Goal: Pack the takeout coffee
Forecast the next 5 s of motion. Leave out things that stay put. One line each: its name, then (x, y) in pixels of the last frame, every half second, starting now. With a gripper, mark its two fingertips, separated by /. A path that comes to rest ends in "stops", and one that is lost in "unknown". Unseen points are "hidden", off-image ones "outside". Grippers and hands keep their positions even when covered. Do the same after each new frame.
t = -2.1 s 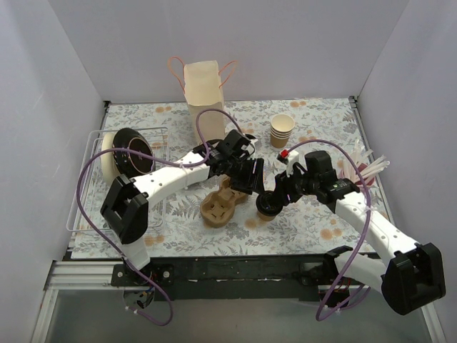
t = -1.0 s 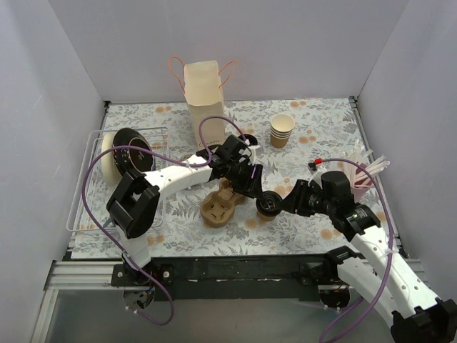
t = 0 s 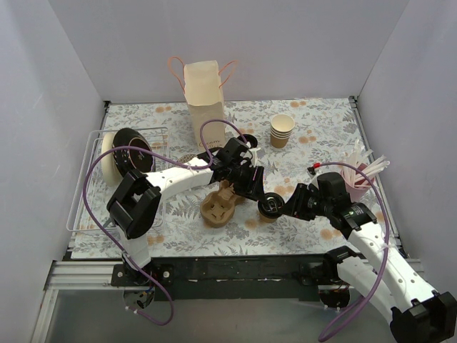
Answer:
robot's right gripper: (280, 210)/(284, 212) (282, 214)/(287, 216) (281, 213)/(285, 214) (280, 212)/(284, 213) (278, 212)/(281, 213) (278, 212)/(280, 214) (276, 213)/(278, 214) (276, 211)/(278, 212) (284, 205)/(287, 207) (289, 205)/(291, 205) (288, 205)/(290, 206)

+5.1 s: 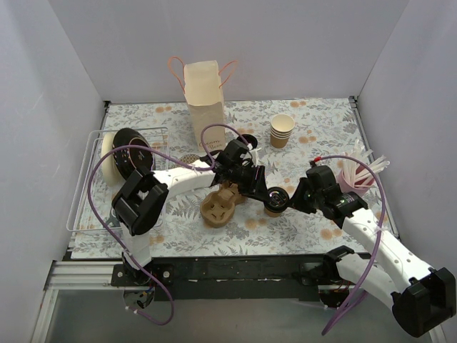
robot's left gripper: (264, 202)/(269, 202) (264, 201)/(275, 202) (261, 196)/(278, 198) (253, 202)/(267, 204) (254, 201)/(267, 203) (254, 201)/(266, 202) (256, 203)/(264, 203) (251, 200)/(262, 200) (245, 192)/(257, 192) (250, 193)/(261, 192) (250, 193)/(262, 193)
robot's right gripper: (289, 205)/(290, 205) (288, 192)/(295, 194) (289, 189)/(298, 191) (280, 189)/(285, 190) (275, 195)/(277, 195) (275, 196)/(276, 196) stops

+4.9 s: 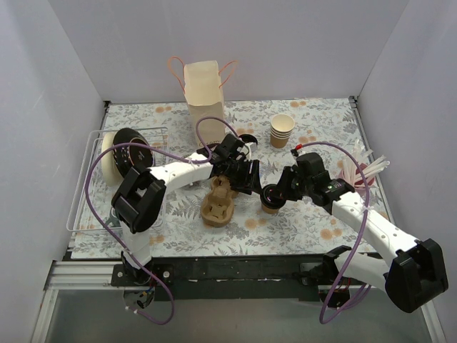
coffee cup with black lid: (272, 199) (275, 200) (276, 201) (276, 201) (283, 195) (306, 170) (318, 157) stops
robot's left gripper: (251, 194)/(261, 194) (255, 177)/(270, 177) (240, 169)/(264, 169) (215, 165)/(239, 160) (211, 164)/(235, 161) (195, 161)/(222, 159) (182, 145)/(211, 143) (172, 117)/(200, 106) (182, 109)/(197, 101) (194, 91)/(196, 90) (202, 83)/(203, 83)
robot's right gripper: (272, 194)/(274, 194) (273, 194)/(279, 195) (271, 195)/(291, 193) (269, 200)/(290, 191) (275, 196)/(296, 188) (299, 162)/(321, 161) (308, 150)/(331, 151) (317, 133)/(342, 135) (305, 140)/(323, 142) (297, 140)/(313, 139) (294, 136)/(310, 135)

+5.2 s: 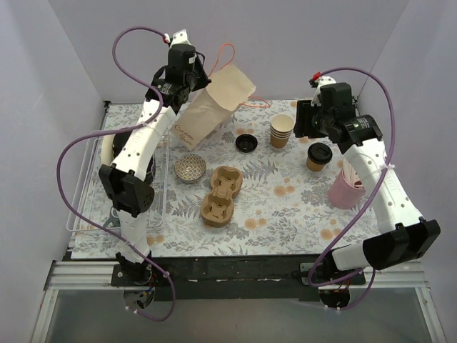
paper bag with orange handles: (213, 106) (238, 101) (258, 133) (275, 166) (285, 187) stops
robot's left gripper: (205, 76)/(207, 76) (227, 70)/(228, 70) (274, 122)/(275, 121) (271, 149)/(272, 148) (245, 159)/(260, 157) (209, 162)/(222, 153) (210, 178)/(220, 168) (207, 189)/(221, 178) (215, 192)/(227, 183) (219, 188)/(231, 179) (201, 184)/(218, 176)
robot's right gripper: (295, 129)/(311, 128) (307, 118)/(324, 117) (339, 114)/(358, 117) (332, 128)/(352, 128) (319, 142)/(336, 143) (313, 144)/(328, 146) (317, 153)/(331, 154) (325, 158)/(338, 159) (326, 161)/(339, 162) stops

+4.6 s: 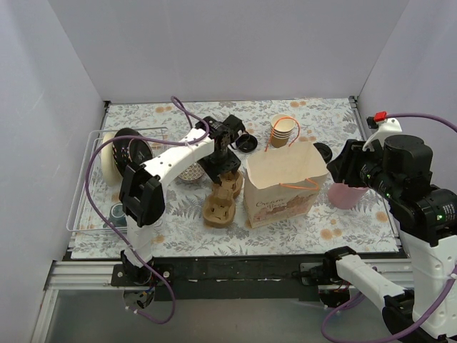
robot's left gripper: (220, 184)/(232, 175) (202, 182)/(221, 178) (212, 183)/(219, 204) (221, 180)/(222, 201) (225, 183)/(224, 201) (223, 191)/(223, 199) (221, 189)/(221, 198) (220, 189)/(220, 200) (221, 190)/(221, 200) (220, 190)/(220, 199) (219, 185)/(220, 196)
robot's right gripper: (328, 164)/(342, 164) (327, 161)/(341, 161) (327, 163)/(340, 162) (334, 173)/(347, 172) (334, 174)/(347, 173) (336, 174)/(349, 173) (335, 173)/(348, 173) (334, 171)/(347, 170) (333, 171)/(346, 170) (332, 171)/(345, 170) (329, 168)/(341, 167)

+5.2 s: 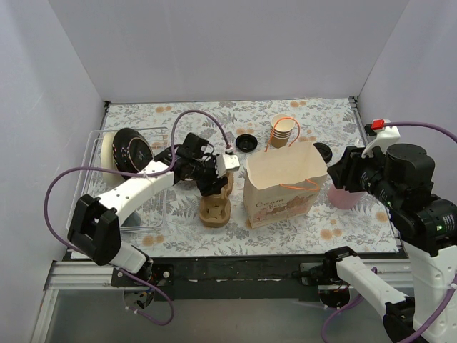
brown pulp cup carrier: (216, 196) (216, 196) (216, 196) (216, 196) (216, 196) (216, 196) (216, 196) (217, 193) (217, 188) (219, 174) (225, 146)
robot's left gripper: (218, 181)/(220, 193) (207, 162)/(229, 174) (212, 170)/(226, 165) (214, 194)/(226, 190) (211, 194)/(223, 192) (211, 193)/(222, 193) (210, 193)/(221, 193) (211, 192)/(220, 192) (211, 190)/(219, 190) (213, 174)/(222, 174) (210, 155)/(219, 154)
robot's right gripper: (328, 167)/(341, 166) (325, 162)/(338, 161) (324, 160)/(336, 158) (324, 159)/(335, 158) (325, 160)/(336, 159) (324, 160)/(336, 159) (325, 160)/(336, 159) (324, 160)/(335, 160) (324, 161)/(335, 160) (321, 160)/(331, 159) (319, 160)/(330, 159)

